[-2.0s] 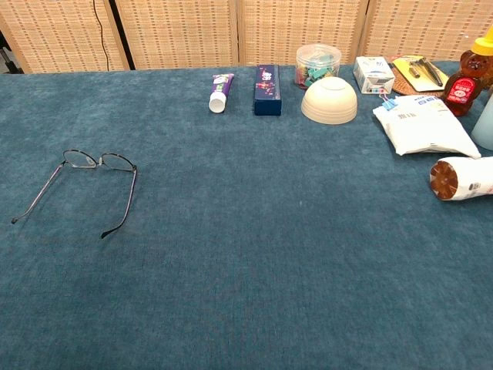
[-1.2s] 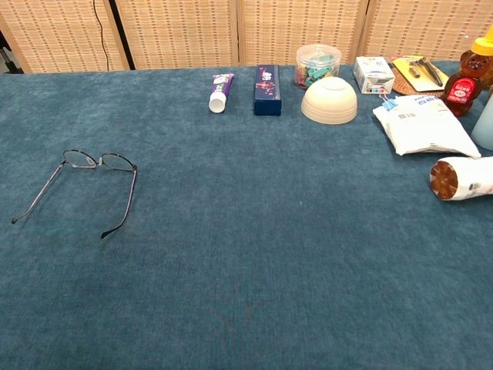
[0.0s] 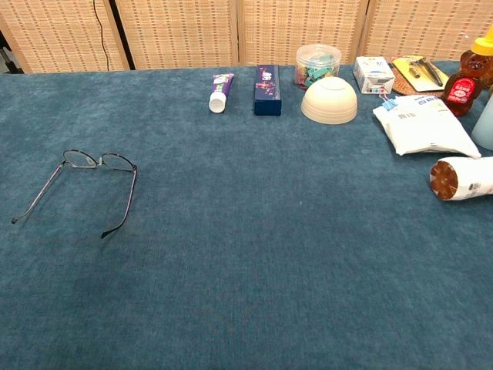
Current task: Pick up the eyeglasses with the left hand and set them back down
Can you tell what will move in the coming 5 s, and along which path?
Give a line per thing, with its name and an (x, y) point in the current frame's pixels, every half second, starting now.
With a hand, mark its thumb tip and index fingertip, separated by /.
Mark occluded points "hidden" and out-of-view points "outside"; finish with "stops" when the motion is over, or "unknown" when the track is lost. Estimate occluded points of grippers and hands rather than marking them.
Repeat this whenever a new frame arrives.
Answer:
thin-framed eyeglasses: (86, 177) (86, 177) (86, 177) (88, 178) (94, 177) (97, 176) (98, 180) (81, 195) (75, 200) (93, 193) (116, 182)
five-fingered robot hand: outside (0, 193)/(52, 139) (21, 192)/(77, 137) (40, 196)/(96, 143) (48, 198)/(105, 147) (53, 199)/(106, 150) (58, 197)/(99, 163) (55, 196)/(83, 174) (63, 191)/(82, 175) (88, 184)/(109, 166) (106, 181)/(144, 139)

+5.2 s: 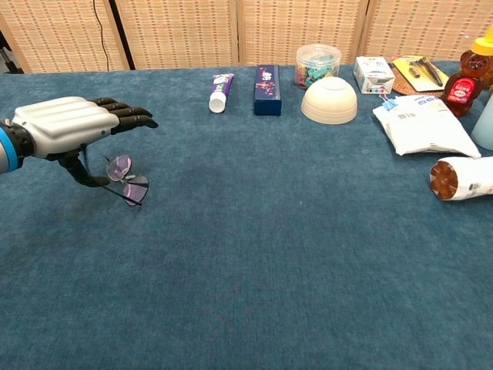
five-fingered robot hand: (109, 182)/(157, 126) (87, 164)/(137, 91) (81, 200)/(147, 108) (96, 257)/(174, 158) (124, 260)/(193, 169) (128, 232)/(180, 151) (121, 219)/(163, 147) (119, 214)/(157, 144) (129, 203)/(156, 136) (97, 186)/(136, 109) (73, 168)/(110, 107)

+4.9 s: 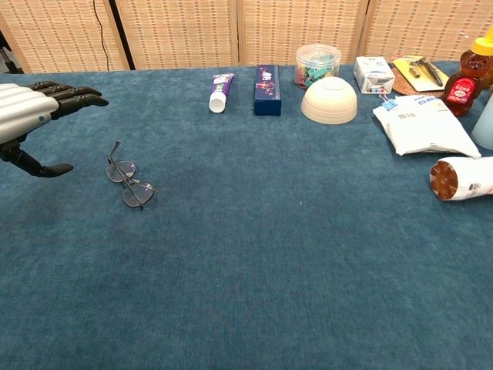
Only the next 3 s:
five-fingered robot hand: (72, 167)/(108, 103) (78, 169)/(116, 124) (112, 167)/(147, 122) (131, 168)/(164, 124) (123, 163)/(153, 118) (107, 145)/(130, 92) outside

